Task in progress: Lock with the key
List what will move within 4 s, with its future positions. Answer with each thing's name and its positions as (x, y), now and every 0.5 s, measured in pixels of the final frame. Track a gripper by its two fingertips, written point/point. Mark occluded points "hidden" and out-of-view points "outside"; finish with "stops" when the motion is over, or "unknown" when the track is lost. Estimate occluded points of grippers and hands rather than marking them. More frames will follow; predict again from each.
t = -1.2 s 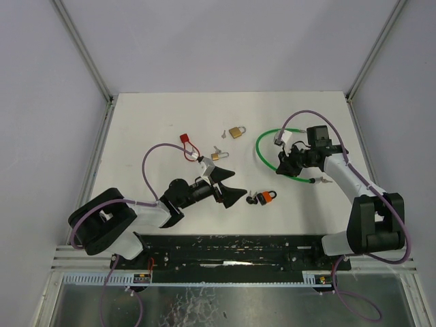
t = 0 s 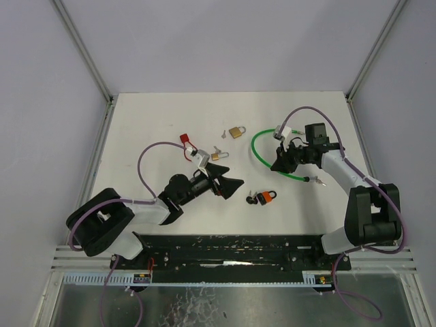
robot's left gripper: (230, 168)/(244, 180) (228, 167)/(242, 178) (224, 165)/(239, 174) (221, 161)/(236, 166) (204, 136)/(223, 145) (181, 125)/(203, 138) (180, 131)/(202, 143) stops
robot's right gripper: (272, 168)/(273, 167) (276, 171)/(277, 169) (275, 172)/(277, 169) (280, 164)/(286, 155) (292, 150)/(313, 130) (302, 140)/(329, 121) (302, 141)/(330, 125) stops

